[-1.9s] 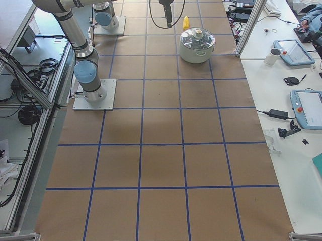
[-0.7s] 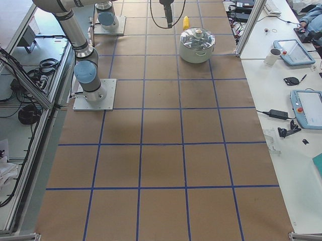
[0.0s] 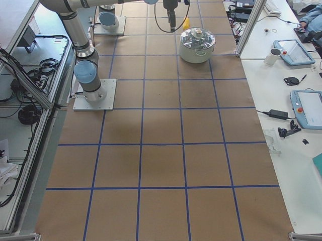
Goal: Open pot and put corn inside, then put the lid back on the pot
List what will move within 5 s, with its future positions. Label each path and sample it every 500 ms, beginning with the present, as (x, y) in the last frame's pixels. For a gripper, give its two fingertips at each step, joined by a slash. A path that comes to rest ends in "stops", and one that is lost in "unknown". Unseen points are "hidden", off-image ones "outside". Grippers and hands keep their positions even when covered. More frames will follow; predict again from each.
glass pot lid: (198, 38) (198, 38) (198, 38) (198, 38) (198, 38) (198, 38) (198, 36) (199, 34) (195, 36) (189, 40) (183, 43)
yellow corn cob: (186, 23) (186, 23) (186, 23) (186, 23) (186, 23) (186, 23) (186, 23) (187, 23) (187, 22) (190, 20) (194, 18)
robot's left gripper: (186, 1)/(179, 5) (190, 9)/(181, 11) (192, 15)/(182, 16) (190, 20)/(180, 20) (188, 22)/(179, 22) (191, 22)/(181, 22) (191, 23)/(181, 23) (190, 25)/(181, 25) (189, 24)/(184, 24) (192, 15)/(187, 15) (198, 12)/(194, 13)
robot's right gripper: (171, 25)/(173, 33) (182, 26)/(185, 35) (201, 26)/(204, 34) (203, 27)/(204, 35) (199, 29)/(200, 37) (198, 32)/(200, 39) (199, 34)/(200, 38) (200, 30)/(201, 34) (198, 30)/(198, 34) (189, 35)/(190, 40) (183, 39)/(183, 44)

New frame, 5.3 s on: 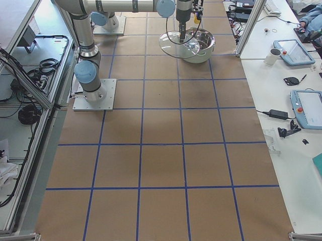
glass pot lid: (179, 45) (179, 45) (179, 45) (179, 45) (180, 44) (185, 43) (191, 40) (196, 37) stops
yellow corn cob: (197, 18) (197, 23) (198, 29) (198, 35) (196, 43) (195, 46) stops
robot's left gripper: (200, 16)/(196, 18) (199, 30)/(195, 32) (200, 37)/(196, 39) (202, 33)/(195, 37) (201, 21)/(191, 27) (195, 1)/(187, 7) outside outside outside/(171, 2) stops
robot's right gripper: (182, 38)/(182, 43) (181, 38)/(182, 43) (182, 38)/(182, 43) (181, 38)/(182, 43) (181, 38)/(182, 43) (188, 36)/(189, 41) (196, 32)/(197, 37) stops

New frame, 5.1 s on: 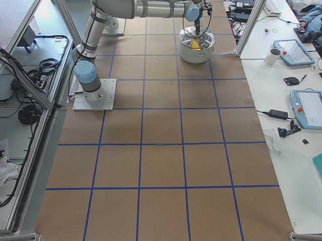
robot's right gripper: (198, 32)/(198, 37) (198, 34)/(198, 38) (198, 35)/(199, 39) (199, 34)/(200, 38) (199, 34)/(200, 38) (199, 35)/(200, 39) (199, 34)/(199, 39) (195, 26)/(196, 35) (179, 28)/(180, 36) stops

